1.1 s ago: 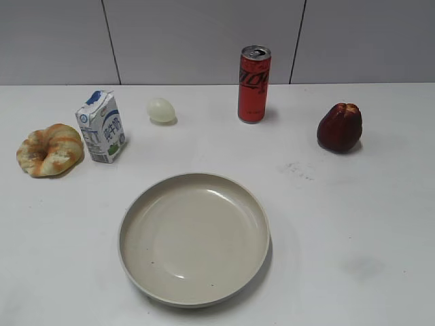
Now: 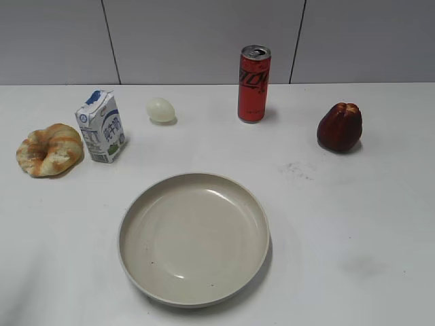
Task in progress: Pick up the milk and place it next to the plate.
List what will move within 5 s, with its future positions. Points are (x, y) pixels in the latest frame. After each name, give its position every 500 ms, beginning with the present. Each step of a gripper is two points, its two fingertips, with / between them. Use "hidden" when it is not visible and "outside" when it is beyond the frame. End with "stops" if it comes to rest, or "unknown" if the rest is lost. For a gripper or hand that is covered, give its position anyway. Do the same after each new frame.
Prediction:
white and blue milk carton: (101, 126) (101, 126) (101, 126) (99, 126) (96, 126) (126, 130) (161, 135) (195, 139) (195, 143) (194, 146) (194, 149)
robot's left gripper: outside (19, 80)/(60, 87) (74, 112)/(107, 116) (89, 127)/(110, 129) (89, 126)/(104, 128) (134, 90)/(146, 96) (177, 124)/(184, 133) (190, 134)/(195, 144) (188, 135)/(196, 152) (152, 51)/(170, 69) outside/(25, 52)

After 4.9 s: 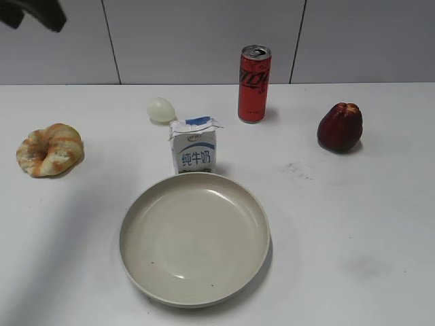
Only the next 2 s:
robot's left gripper: (24, 23)/(59, 27) outside outside stops

